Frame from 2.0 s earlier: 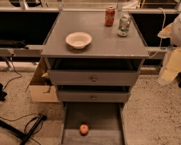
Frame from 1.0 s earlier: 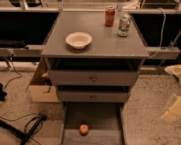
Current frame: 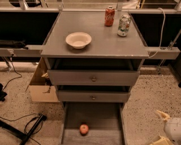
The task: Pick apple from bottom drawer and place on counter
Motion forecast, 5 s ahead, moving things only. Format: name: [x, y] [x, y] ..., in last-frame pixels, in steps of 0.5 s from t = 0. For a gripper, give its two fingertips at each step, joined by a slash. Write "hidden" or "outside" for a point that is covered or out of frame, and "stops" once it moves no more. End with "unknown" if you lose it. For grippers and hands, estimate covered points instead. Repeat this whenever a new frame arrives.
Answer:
gripper with yellow fingers: [155, 112]/[143, 144] [150, 107]/[140, 141] [142, 101]/[134, 132] [135, 98]/[128, 124] [133, 99]/[127, 125] [126, 100]/[121, 126] [119, 102]/[115, 128] [111, 106]/[110, 130] [104, 109]/[104, 133] [96, 111]/[98, 134] [90, 114]/[92, 136]

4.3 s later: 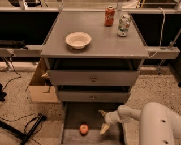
red apple: [84, 129] [84, 129] [84, 129] [84, 129] [84, 129] [84, 128] [86, 122] [86, 118] [78, 127] [72, 135] [74, 115]
gripper with yellow fingers: [99, 110]/[100, 134] [92, 113]/[94, 135] [87, 116]/[89, 137] [83, 120]/[83, 138] [81, 122]/[82, 137] [81, 122]/[82, 134] [83, 116]/[84, 129] [83, 111]/[82, 125] [76, 120]/[75, 135] [70, 126]/[68, 144] [73, 106]/[69, 125]

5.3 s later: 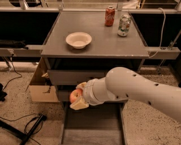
red apple: [77, 97] [77, 90] [77, 71] [82, 41] [83, 21] [84, 9] [84, 6] [82, 11] [79, 16] [78, 19] [77, 17]
gripper with yellow fingers: [76, 88]/[71, 107] [76, 81]/[70, 100] [77, 62]/[71, 81] [81, 32]/[75, 51] [83, 12]/[75, 28] [83, 2]/[75, 17] [84, 0]/[76, 14] [81, 5]/[74, 17] [78, 11]/[72, 19] [76, 14]/[70, 20] [75, 12]/[70, 18]

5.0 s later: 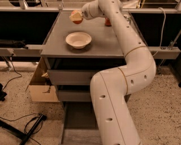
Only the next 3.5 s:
red apple: [77, 17] [79, 23] [80, 25] [80, 25] [79, 24] [79, 26] stops
gripper with yellow fingers: [75, 12]/[70, 18] [77, 18]/[71, 24] [77, 19]/[72, 25] [77, 19]/[72, 25] [77, 19]/[72, 25] [77, 19]/[69, 27] [77, 17]/[69, 24] [79, 9]/[72, 16]

